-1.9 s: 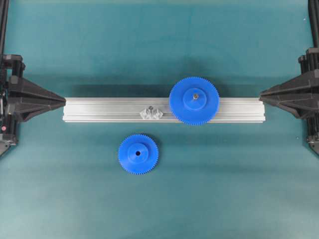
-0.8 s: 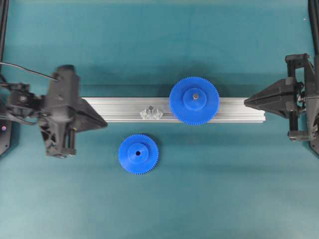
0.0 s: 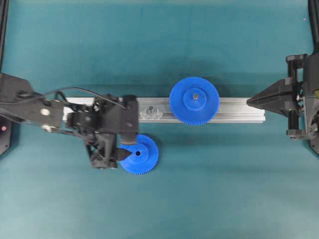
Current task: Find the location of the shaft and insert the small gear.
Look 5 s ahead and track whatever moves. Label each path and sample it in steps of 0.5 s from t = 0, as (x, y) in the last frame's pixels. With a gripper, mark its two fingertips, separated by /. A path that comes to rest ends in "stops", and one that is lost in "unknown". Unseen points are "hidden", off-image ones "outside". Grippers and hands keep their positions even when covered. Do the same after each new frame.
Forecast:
small blue gear: (138, 154) (138, 154) (138, 154) (138, 154) (139, 151) (143, 135) (147, 121) (151, 115) (156, 110) (156, 109) (151, 108)
left gripper: (134, 130)/(132, 153) (141, 140)/(139, 162) (140, 142)/(139, 163) (140, 143)/(139, 163) (141, 141)/(139, 160) (144, 125)/(143, 144) (148, 111)/(147, 130) (152, 105)/(152, 124) (158, 100)/(159, 119) (158, 100)/(158, 118) (152, 99)/(153, 118)
right gripper: (247, 101)/(247, 104) (249, 102)/(249, 104) (249, 102)/(249, 104) (250, 102)/(250, 104) (251, 102)/(251, 105) (253, 102)/(253, 105) (255, 102)/(255, 105) (256, 102)/(256, 105) (260, 103)/(260, 105) stops

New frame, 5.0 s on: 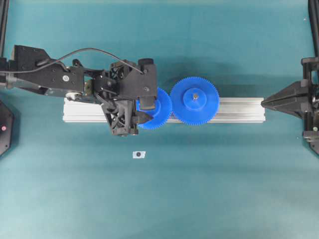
left gripper: (152, 99)/(153, 118) (154, 99)/(155, 118) (154, 99)/(155, 118) (154, 99)/(155, 118) (154, 98)/(155, 117) (154, 98)/(155, 117) (152, 98)/(152, 117) (151, 97)/(151, 118) (149, 97)/(150, 118) (146, 97)/(146, 118) (145, 97)/(145, 118)

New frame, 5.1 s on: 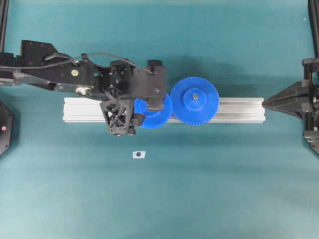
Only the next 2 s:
left gripper: (145, 97)/(145, 118) (150, 96)/(150, 117) (152, 98)/(152, 119) (151, 91)/(151, 112) (151, 86)/(151, 107)

